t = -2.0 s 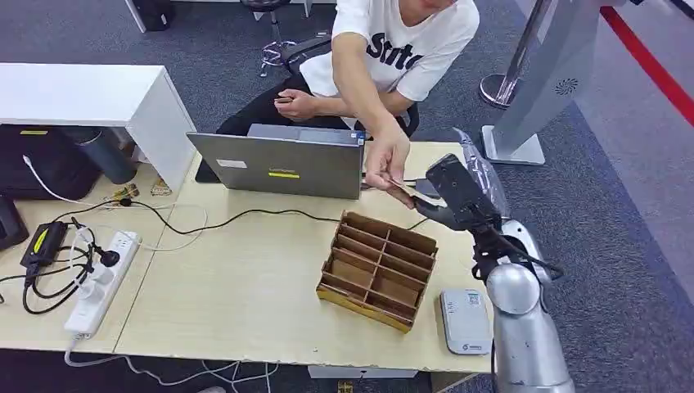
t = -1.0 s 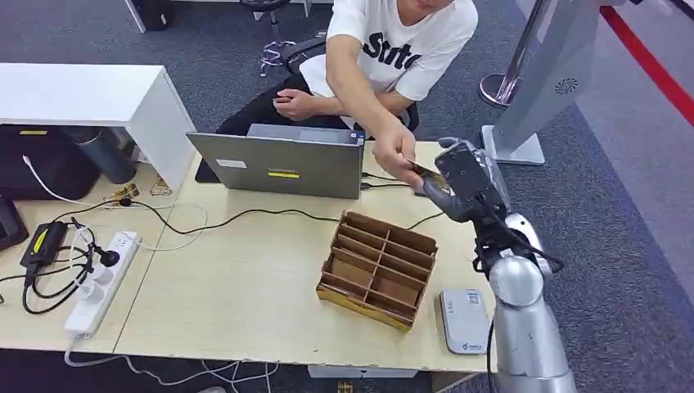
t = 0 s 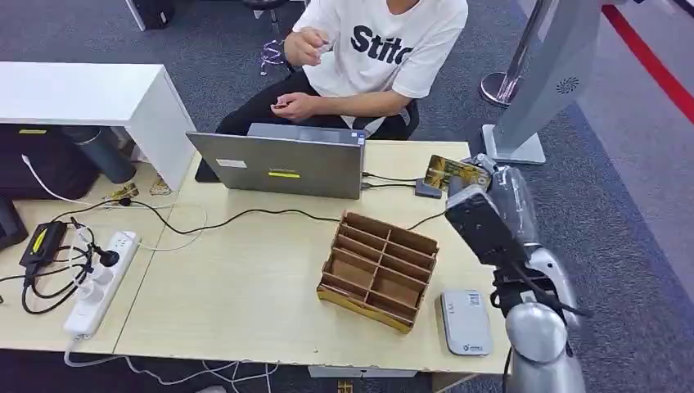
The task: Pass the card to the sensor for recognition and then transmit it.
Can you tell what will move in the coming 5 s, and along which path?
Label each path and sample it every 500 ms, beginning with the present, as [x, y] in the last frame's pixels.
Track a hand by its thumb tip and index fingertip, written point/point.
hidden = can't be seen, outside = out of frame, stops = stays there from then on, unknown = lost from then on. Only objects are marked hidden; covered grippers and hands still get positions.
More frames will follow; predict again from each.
gold card: [455, 176] [477, 232] [498, 288] [497, 322] [490, 331] [484, 333] [491, 274] [430, 131] [402, 134] [381, 118] [315, 87]
robot hand: [455, 179]/[466, 162] [475, 233]/[486, 216] [494, 287]/[506, 270] [493, 320]/[503, 305] [487, 329]/[496, 314] [481, 331]/[489, 316] [488, 275]/[506, 258] [426, 130]/[434, 111] [401, 135]/[409, 114] [384, 132]/[399, 104] [367, 150]/[391, 57]
human hand on the left: [326, 42]/[329, 40] [305, 74]/[303, 75] [284, 107]/[278, 109] [273, 119]/[266, 123] [273, 119]/[267, 124] [272, 119]/[266, 124] [268, 118]/[261, 124] [275, 88]/[266, 92] [343, 115]/[334, 122] [368, 110]/[362, 117] [306, 77]/[301, 83]
human hand on the right: [278, 100]/[272, 107] [280, 104]/[278, 112] [282, 109]/[283, 117] [287, 108]/[290, 117] [288, 107]/[292, 116] [288, 107]/[292, 116] [275, 113]/[284, 118] [270, 101]/[272, 107] [274, 96]/[275, 104] [276, 91]/[276, 100] [272, 89]/[267, 97]

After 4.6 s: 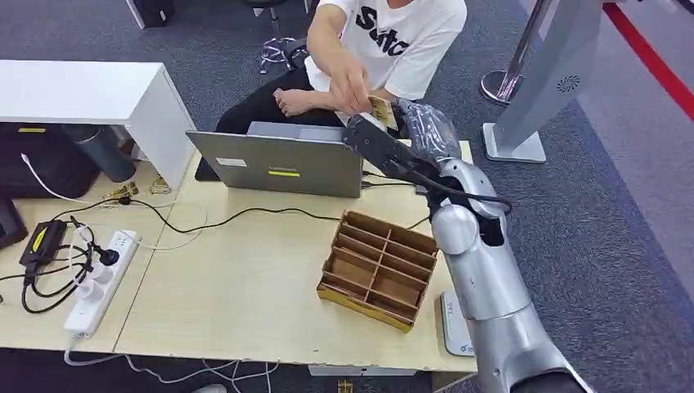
gold card: [378, 112] [299, 80] [282, 88] hidden hidden hidden hidden hidden hidden hidden hidden
robot hand: [382, 130]/[399, 101] [363, 155]/[389, 46] [381, 242]/[409, 148] [375, 325]/[388, 239] [388, 331]/[393, 255] [387, 334]/[389, 259] [388, 337]/[389, 261] [390, 342]/[389, 268] [389, 347]/[387, 274] [387, 348]/[385, 276] [386, 352]/[383, 279]
human hand on the left: [368, 104]/[362, 112] [291, 71]/[286, 76] [275, 80]/[268, 90] [324, 106]/[319, 113] [337, 120]/[327, 138] [343, 122]/[332, 138] [339, 118]/[329, 137] [338, 115]/[329, 135] [336, 123]/[324, 137] stops
human hand on the right: [276, 90]/[276, 99] [271, 89]/[265, 97] [284, 78]/[268, 93] [280, 91]/[266, 101] [282, 101]/[266, 106] stops

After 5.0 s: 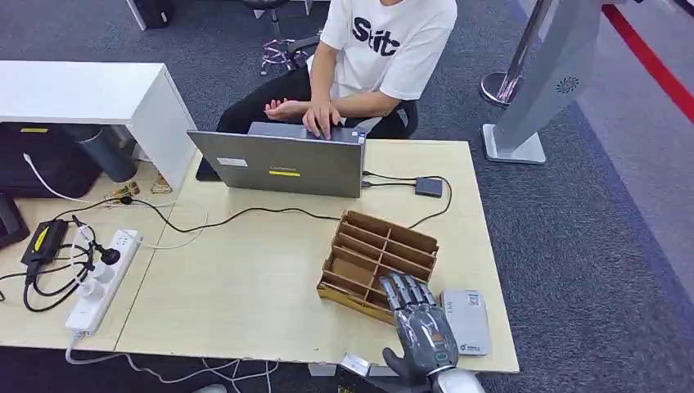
gold card: hidden hidden hidden hidden hidden hidden hidden hidden [395, 152] [342, 123] [290, 95]
wooden desk organizer: [377, 269] [377, 269] [377, 269] [377, 270] [378, 277] [393, 272] [399, 270] stops
robot hand: [386, 352]/[383, 279] [387, 354]/[385, 281] [388, 354]/[386, 283] [382, 324]/[382, 301] [384, 315]/[385, 290] [400, 296]/[403, 268] [404, 257]/[407, 227] [399, 203]/[403, 172] [395, 150]/[399, 117] [385, 138]/[399, 92] [376, 126]/[399, 66]
human hand on the left: [337, 122]/[329, 138] [337, 122]/[326, 138] [336, 122]/[327, 137] [336, 123]/[327, 138] [336, 123]/[329, 138] [335, 122]/[327, 137] [348, 125]/[339, 140] [369, 130]/[360, 144] [390, 135]/[381, 149] [336, 110]/[329, 122] [282, 86]/[277, 95]
human hand on the right: [282, 101]/[266, 106] [282, 101]/[266, 106] [282, 101]/[266, 106] [283, 101]/[267, 106] [283, 101]/[267, 106] [283, 101]/[267, 106] [285, 102]/[268, 109] [287, 105]/[270, 113] [290, 107]/[272, 117] [291, 97]/[272, 110] [293, 86]/[272, 103]

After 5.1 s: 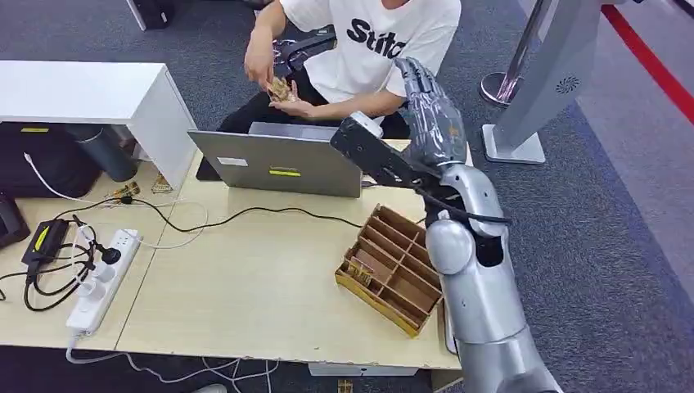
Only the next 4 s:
gold card: [280, 89] [273, 96] [274, 103] [273, 107] [273, 107] hidden hidden hidden hidden
robot hand: [374, 124]/[399, 61] [393, 173]/[454, 67] [644, 380]/[685, 226] [635, 369]/[673, 245] [655, 391]/[674, 282] [667, 391]/[676, 312] outside outside outside
human hand on the left: [271, 81]/[267, 90] [323, 102]/[311, 119] [333, 118]/[323, 136] [334, 119]/[323, 137] [332, 118]/[323, 134] [335, 92]/[329, 104] [350, 35]/[345, 39] [357, 1]/[353, 0] [355, 1]/[350, 0]
human hand on the right: [293, 84]/[272, 102] [284, 89]/[261, 97] [285, 96]/[266, 104] stops

